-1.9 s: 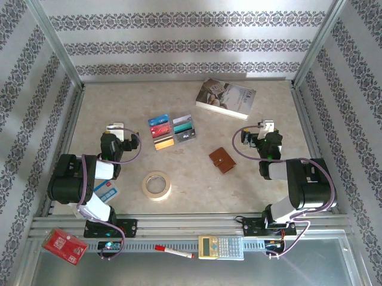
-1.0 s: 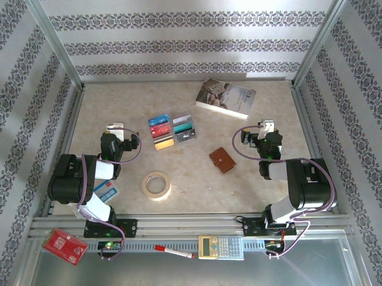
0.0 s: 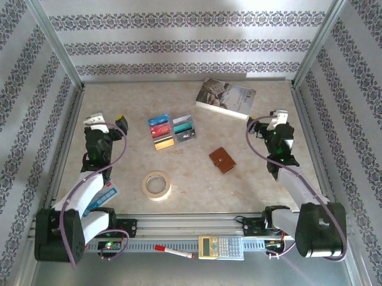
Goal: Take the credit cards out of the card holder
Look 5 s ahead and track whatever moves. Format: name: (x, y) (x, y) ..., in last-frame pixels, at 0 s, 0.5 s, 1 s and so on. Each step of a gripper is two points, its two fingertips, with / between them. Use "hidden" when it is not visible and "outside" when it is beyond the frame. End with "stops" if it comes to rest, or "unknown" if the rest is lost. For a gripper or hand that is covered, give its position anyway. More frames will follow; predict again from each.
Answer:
brown leather card holder: (223, 160) (223, 160) (223, 160) (223, 160) (215, 171) (215, 172) (213, 168) (211, 164) (209, 162) (209, 164) (207, 164)
robot's left gripper: (98, 122)/(120, 117) (117, 135)/(132, 127) (129, 138)/(144, 129) (134, 138)/(150, 129) (143, 138)/(158, 130) (176, 141)/(190, 139) (201, 152)/(208, 152) (199, 153)/(206, 153) (200, 162)/(206, 161) stops
robot's right gripper: (253, 117)/(275, 120) (241, 128)/(257, 139) (214, 139)/(231, 145) (206, 148)/(222, 150) (195, 165)/(211, 163) (217, 173)/(225, 174) (225, 172)/(227, 172) (216, 155)/(218, 155) (219, 155)/(222, 156) (219, 164)/(222, 165) (217, 166)/(219, 167)

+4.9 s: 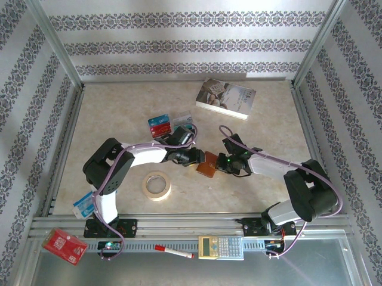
brown leather card holder: (208, 164) (207, 163) (205, 159) (204, 155) (204, 155) (203, 155) (203, 155) (202, 155) (202, 155) (201, 154) (198, 157)
robot's left gripper: (197, 162)/(204, 161) (200, 165)/(206, 163) (203, 162)/(205, 161) (200, 157)/(202, 156) (201, 156)/(202, 156) (200, 156)/(201, 156) (199, 156)/(200, 156) (199, 157)/(200, 156) (194, 155)/(201, 154) (181, 148)/(193, 145) (176, 153)/(187, 149)
robot's right gripper: (218, 167)/(219, 168) (216, 165)/(218, 166) (216, 163)/(218, 164) (213, 154)/(220, 156) (206, 156)/(211, 158) (206, 155)/(210, 157) (217, 157)/(220, 158) (214, 159)/(217, 160) (217, 156)/(217, 157) (210, 148)/(210, 148) (203, 150)/(203, 150)

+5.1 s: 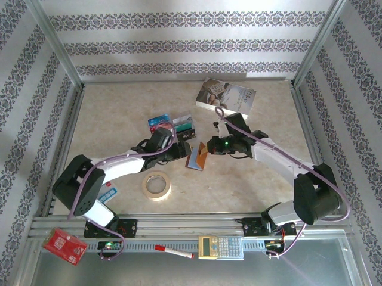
robot's left gripper: (179, 153)/(189, 150) (198, 152)/(202, 151) (209, 154)/(211, 153) (207, 156)/(212, 156) (207, 157)/(212, 156) (207, 156)/(211, 156) (194, 155)/(199, 155) (185, 158)/(191, 157) (187, 155)/(191, 155) (187, 160)/(192, 159) (191, 161)/(196, 161)
robot's right gripper: (207, 149)/(208, 149) (222, 150)/(222, 150) (227, 152)/(227, 152) (228, 143)/(233, 143) (221, 153)/(224, 154) (218, 158)/(221, 158) (214, 164)/(216, 164) (210, 167)/(213, 167) stops

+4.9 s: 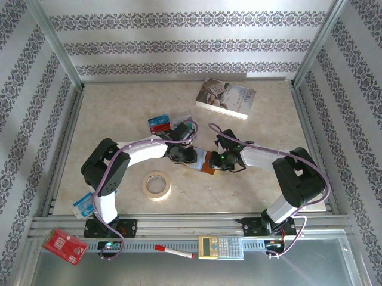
brown leather card holder: (199, 160) (200, 159) (203, 157) (203, 156) (203, 155) (202, 155) (202, 156) (200, 160) (199, 166) stops
robot's left gripper: (190, 161)/(194, 161) (196, 160)/(200, 160) (204, 159)/(208, 158) (207, 156)/(211, 155) (208, 154)/(212, 153) (194, 154)/(198, 153) (178, 157)/(182, 155) (172, 156)/(178, 155) (172, 158)/(178, 156) (184, 166)/(188, 164) (185, 167)/(190, 165)
robot's right gripper: (211, 166)/(214, 167) (212, 165)/(214, 165) (215, 163)/(217, 163) (215, 162)/(218, 163) (218, 155)/(221, 156) (209, 148)/(212, 148) (199, 150)/(204, 150) (197, 159)/(203, 159) (195, 167)/(200, 167) (201, 167)/(208, 167) (201, 167)/(208, 167)

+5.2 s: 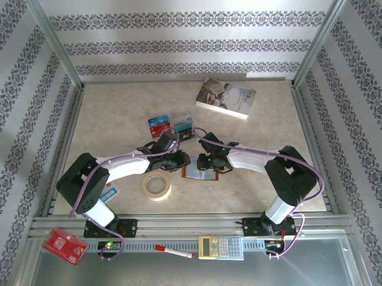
robot's left gripper: (186, 165)/(190, 163) (187, 167)/(191, 165) (185, 168)/(188, 167) (185, 166)/(187, 165) (184, 169)/(188, 168) (186, 170)/(188, 169) (187, 170)/(189, 169) (184, 167)/(188, 166) (185, 171)/(189, 170) stops

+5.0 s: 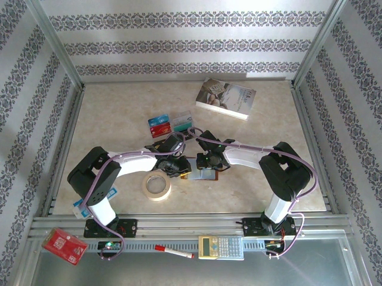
robot's left gripper: (187, 173)/(190, 172) (191, 169)/(192, 169) (192, 168)/(195, 167) (193, 168)/(196, 167) (203, 166)/(207, 164) (211, 165)/(216, 164) (193, 157)/(199, 154) (186, 167)/(189, 166) stops
robot's right gripper: (201, 166)/(206, 166) (201, 167)/(206, 167) (201, 165)/(205, 166) (203, 161)/(208, 162) (211, 152)/(215, 153) (220, 149)/(225, 152) (211, 151)/(215, 152) (198, 163)/(200, 164) (198, 165)/(201, 166) stops

